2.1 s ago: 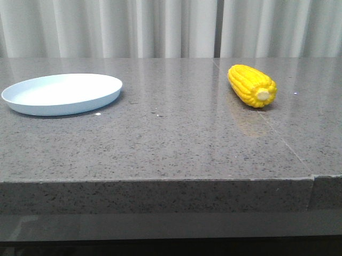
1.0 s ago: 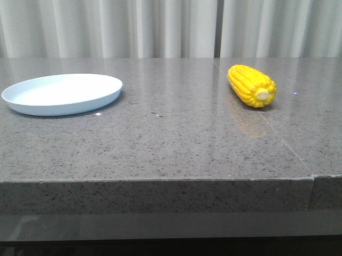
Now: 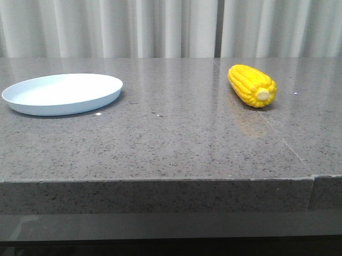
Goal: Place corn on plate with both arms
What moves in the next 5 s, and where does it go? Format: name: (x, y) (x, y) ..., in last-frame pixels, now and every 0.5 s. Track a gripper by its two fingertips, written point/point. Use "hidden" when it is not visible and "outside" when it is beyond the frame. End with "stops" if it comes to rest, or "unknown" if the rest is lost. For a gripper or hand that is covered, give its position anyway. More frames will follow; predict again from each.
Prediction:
light blue plate: (62, 94) (62, 94) (62, 94) (62, 94) (62, 94) (62, 94) (75, 88) (106, 78) (154, 71) (155, 83) (156, 94)
robot's left gripper: outside outside outside outside outside outside/(30, 87) (18, 88)/(21, 88) (63, 42)/(64, 42) (106, 66)/(106, 65) (96, 72)/(111, 67) (21, 37)/(25, 37)

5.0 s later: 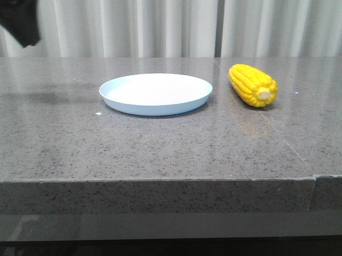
yellow corn cob: (252, 86) (252, 86) (252, 86) (252, 86) (252, 86) (253, 86) (254, 86) (252, 80) (240, 56) (170, 60) (161, 84)
robot's left gripper: (28, 36)/(34, 36) outside outside outside outside stops
robot's right gripper: outside outside outside outside outside (286, 24)/(325, 33) (236, 70)/(268, 77) (238, 76)/(259, 81) (223, 45)/(245, 51) (152, 50)/(176, 57) (149, 74)/(172, 80)

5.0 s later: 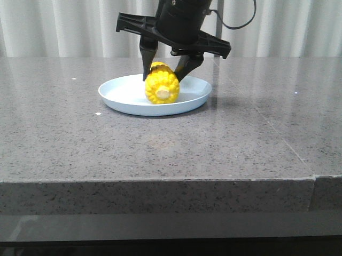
robot's right gripper: (149, 73)/(172, 79) (145, 66)/(176, 74) (161, 20)/(168, 22) (222, 15)/(223, 16) outside outside outside outside outside stops

